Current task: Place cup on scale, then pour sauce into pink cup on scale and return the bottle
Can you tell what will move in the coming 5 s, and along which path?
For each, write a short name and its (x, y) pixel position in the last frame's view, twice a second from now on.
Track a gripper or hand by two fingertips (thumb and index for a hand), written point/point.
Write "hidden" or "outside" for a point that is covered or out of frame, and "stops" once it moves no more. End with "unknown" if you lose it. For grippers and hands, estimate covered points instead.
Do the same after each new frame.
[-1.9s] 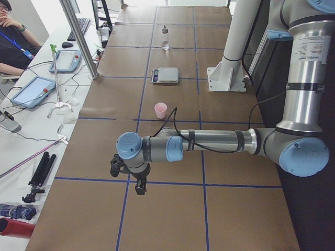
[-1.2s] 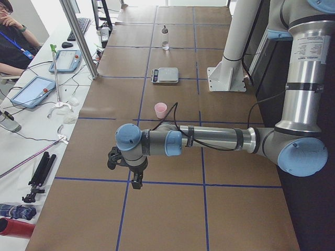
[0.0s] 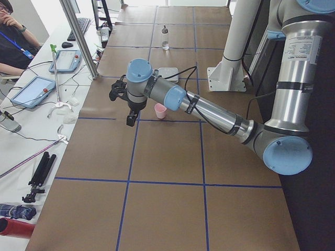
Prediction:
pink cup: (161, 110) (161, 110) (161, 110) (161, 110) (161, 110) (161, 110) (161, 110) (161, 110) (161, 110) (161, 97) (162, 85)
robot's left gripper: (132, 125)/(140, 109) (144, 104)/(146, 90) (149, 105)/(149, 92) (155, 113)/(154, 101) (159, 117)/(158, 106) (160, 117)/(159, 106) (161, 117)/(160, 108) (161, 116)/(160, 111) (162, 116)/(161, 112) (164, 110)/(164, 109) (165, 92)/(165, 91)

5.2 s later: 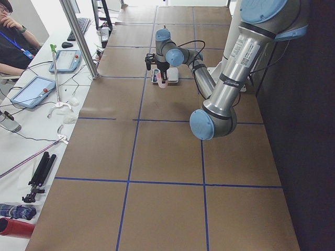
pink cup: (162, 80) (161, 72) (162, 68) (166, 69) stops
robot's left gripper: (164, 84)/(164, 84) (159, 73)/(159, 72) (166, 71)/(166, 71) (170, 72)/(170, 71) (170, 72)/(169, 71) (170, 74)/(168, 66) (171, 72)/(169, 62) (165, 76)/(164, 66) (156, 89)/(158, 78) (147, 97)/(151, 86) (146, 98)/(150, 87)
robot's right gripper: (165, 1)/outside (165, 1)/outside (165, 1)/outside (165, 1)/outside (165, 1)/outside (165, 0)/outside outside (171, 0)/outside (177, 9)/(177, 4) (178, 22)/(179, 18) (178, 31)/(178, 26)

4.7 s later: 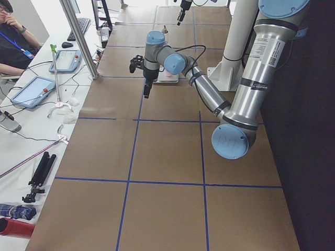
person's left-side hand: (6, 14)/(3, 11) outside outside outside outside outside (13, 79)/(10, 83) stops
person's right-side hand with wristwatch: (6, 17)/(2, 16) (6, 17)/(3, 14) (10, 15)/(7, 11) (19, 11)/(15, 4) stops
robot's left gripper: (147, 98)/(150, 87) (146, 98)/(150, 87) (146, 100)/(149, 89) (144, 106)/(148, 96) (142, 109)/(147, 98) stops
robot's right gripper: (179, 25)/(179, 20) (178, 34)/(177, 29) (175, 36)/(175, 30) (175, 38)/(174, 32) (174, 39)/(173, 33) (173, 42)/(173, 35) (173, 44)/(172, 37) (171, 42)/(170, 35) (169, 43)/(168, 35) (167, 43)/(167, 36) (166, 43)/(166, 36)

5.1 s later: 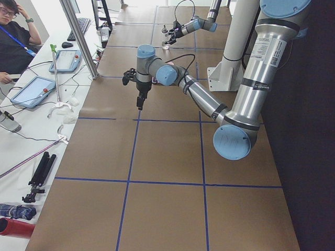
clear glass sauce bottle: (165, 39) (164, 39) (163, 38) (161, 36) (158, 34) (156, 32) (157, 34) (157, 35) (158, 38) (160, 40) (160, 41)
person's right-side hand with wristwatch: (17, 11)/(14, 6) (13, 14)/(10, 11) (10, 16)/(7, 15) (10, 17)/(7, 15) stops
robot's left gripper: (141, 110)/(145, 99) (141, 110)/(145, 99) (141, 109)/(145, 98) (141, 108)/(145, 97) (140, 110)/(145, 99) (134, 118)/(141, 107) (128, 129)/(138, 118) (116, 156)/(127, 142) (116, 170)/(130, 158) (116, 175)/(130, 162) (116, 176)/(131, 163)
robot's right gripper: (166, 43)/(166, 36) (165, 44)/(165, 37) (162, 43)/(162, 38) (158, 40)/(158, 35) (155, 38)/(155, 32) (155, 38)/(154, 31) (154, 40)/(152, 31) (156, 42)/(154, 33) (158, 43)/(156, 35) stops

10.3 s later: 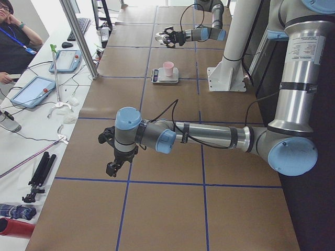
clear glass sauce bottle: (163, 38) (163, 37) (162, 34) (161, 31) (161, 31) (162, 33) (162, 34) (163, 36) (163, 38) stops
robot's right gripper: (161, 44)/(159, 35) (161, 44)/(160, 35) (161, 42)/(160, 35) (160, 36)/(159, 29) (159, 34)/(160, 29) (160, 37)/(161, 33) (160, 40)/(162, 35) (160, 41)/(162, 37) (161, 42)/(164, 38) stops

